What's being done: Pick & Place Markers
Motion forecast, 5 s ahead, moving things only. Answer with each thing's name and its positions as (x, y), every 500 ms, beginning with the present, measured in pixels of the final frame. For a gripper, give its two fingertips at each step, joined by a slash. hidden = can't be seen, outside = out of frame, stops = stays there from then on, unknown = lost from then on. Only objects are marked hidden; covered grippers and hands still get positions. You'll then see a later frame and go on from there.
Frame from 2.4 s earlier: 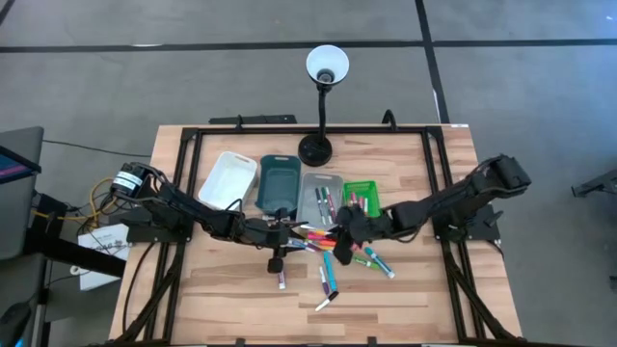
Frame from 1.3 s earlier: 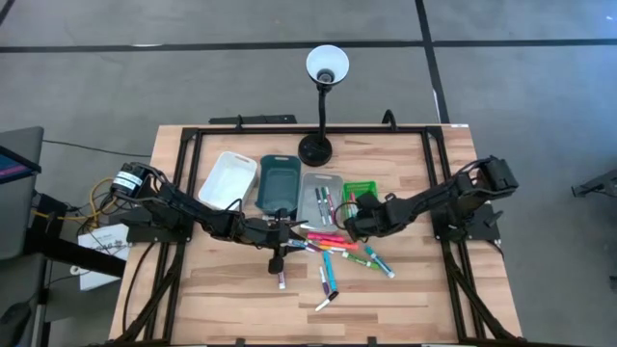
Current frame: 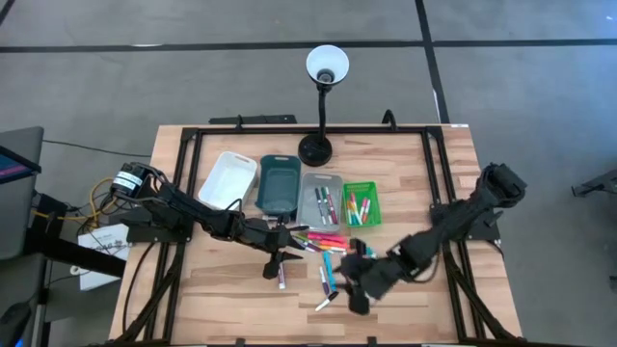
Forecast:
white marker with black cap: (327, 301) (327, 301) hidden hidden hidden hidden hidden hidden hidden hidden (365, 210)
robot's right gripper: (331, 284)/(332, 272) (320, 311)/(318, 301) (324, 314)/(322, 305) (323, 308)/(320, 299) (325, 310)/(322, 302) (317, 307)/(316, 304) (349, 215)/(351, 213) (364, 203)/(366, 202) (358, 203)/(364, 200) (336, 225)/(343, 220) (318, 280)/(322, 275)

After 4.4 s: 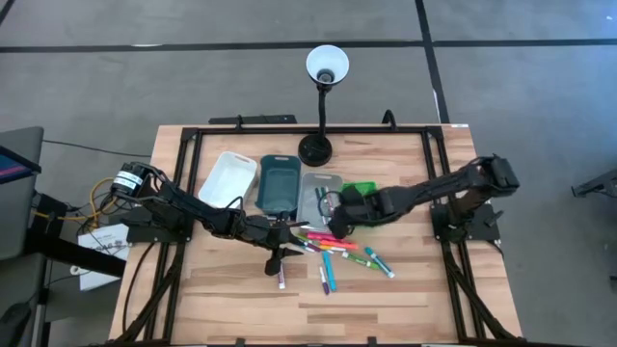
robot's right gripper: (341, 217)/(348, 211) (319, 273)/(323, 268) (318, 278)/(322, 274) (320, 273)/(324, 269) (321, 278)/(326, 274) (323, 275)/(324, 274) (353, 215)/(355, 214) (370, 196)/(371, 196) (365, 192)/(366, 192) (361, 204)/(364, 203) (349, 213)/(356, 207)

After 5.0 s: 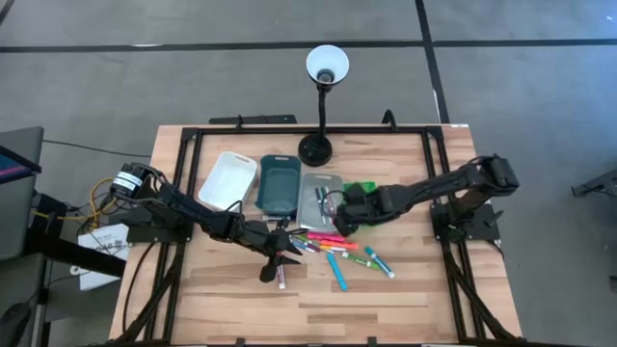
teal dry-erase marker: (380, 262) hidden (380, 262) (380, 262) (379, 262) (358, 248) (336, 225) (306, 194) (279, 178) (297, 197) (297, 199)
green dry-erase marker: (361, 260) (361, 260) (361, 260) (361, 260) (362, 260) (359, 265) (356, 272) (361, 264) stops
robot's left gripper: (302, 256)/(300, 263) (302, 256)/(300, 263) (302, 255)/(300, 262) (302, 255)/(300, 262) (302, 255)/(300, 262) (302, 255)/(300, 262) (284, 227)/(284, 235) (278, 223)/(277, 231) (276, 240)/(275, 247) (274, 234)/(273, 241) (288, 227)/(287, 236)
robot's right gripper: (349, 213)/(356, 207) (368, 229)/(374, 222) (364, 261)/(368, 253) (371, 258)/(376, 249) (369, 254)/(374, 249) (352, 249)/(354, 246) (327, 218)/(330, 216) (297, 187)/(299, 185) (271, 171)/(274, 170) (287, 185)/(290, 182) (289, 199)/(292, 195)

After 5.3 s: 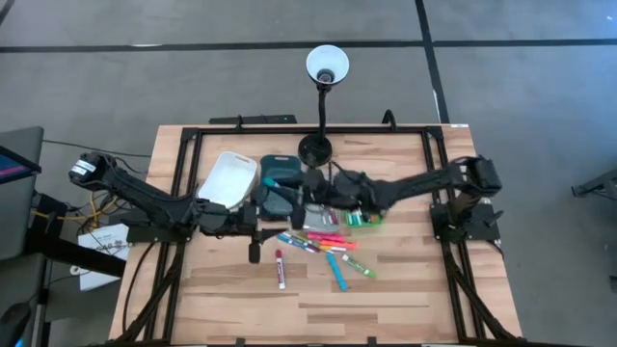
teal dry-erase marker: (281, 190) (292, 167) (280, 178) (280, 180) (280, 181) (278, 182) (283, 178) stops
dark blue dry-erase marker: (277, 218) (277, 218) (277, 218) (277, 218) (277, 218) (277, 218) (276, 220) (275, 211) (273, 198) (272, 186) (272, 185)
robot's left gripper: (288, 220)/(289, 228) (267, 182)/(271, 190) (266, 184)/(270, 192) (269, 208)/(270, 216) (267, 227)/(268, 234) (273, 222)/(273, 228) (272, 217)/(273, 223) (271, 223)/(272, 228) (273, 231)/(274, 234) (272, 190)/(273, 193) (272, 181)/(274, 184)
robot's right gripper: (270, 190)/(271, 186) (282, 160)/(284, 157) (273, 170)/(276, 167) (273, 170)/(280, 163) (308, 188)/(312, 178) (342, 213)/(345, 208) stops

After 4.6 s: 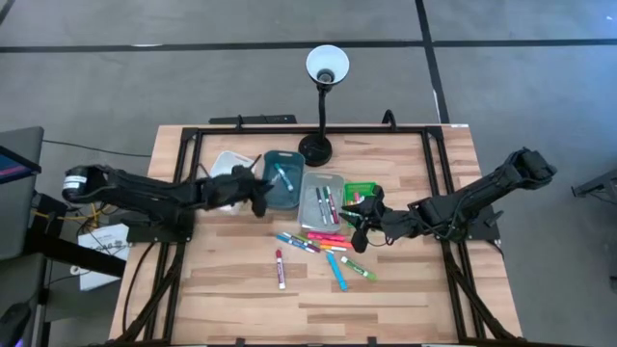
green dry-erase marker: (359, 268) (359, 268) (359, 268) (359, 268) (359, 268) (359, 268) (359, 268) (359, 268) (340, 258) (322, 227) (307, 209)
robot's left gripper: (271, 183)/(273, 186) (274, 183)/(276, 186) (273, 183)/(277, 188) (277, 180)/(281, 185) (280, 179)/(283, 185) (284, 195)/(285, 202) (284, 216)/(283, 223) stops
robot's right gripper: (339, 214)/(341, 209) (339, 214)/(341, 209) (339, 214)/(341, 209) (340, 226)/(342, 219) (334, 259)/(336, 245) (350, 270)/(354, 257) (358, 273)/(362, 262) (359, 270)/(360, 267) (336, 257)/(338, 254) (315, 213)/(318, 210) (303, 216)/(305, 213)

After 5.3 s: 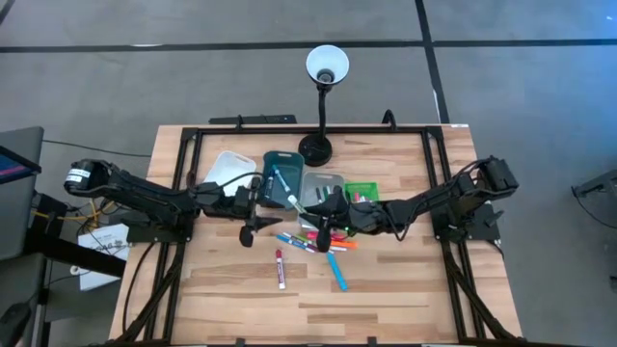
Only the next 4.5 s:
green dry-erase marker: (301, 210) (290, 213) (284, 214) (283, 202) (275, 183) (273, 179) (276, 187) stops
robot's left gripper: (285, 208)/(283, 219) (285, 204)/(283, 217) (284, 208)/(284, 214) (284, 207)/(284, 211) (275, 166)/(277, 170) (273, 176)/(275, 179) (277, 169)/(281, 175) (290, 190)/(291, 196) (284, 252)/(280, 260) (285, 260)/(280, 267)
robot's right gripper: (300, 214)/(301, 211) (286, 219)/(287, 215) (281, 216)/(283, 212) (286, 218)/(289, 207) (310, 236)/(315, 221) (312, 247)/(316, 231) stops

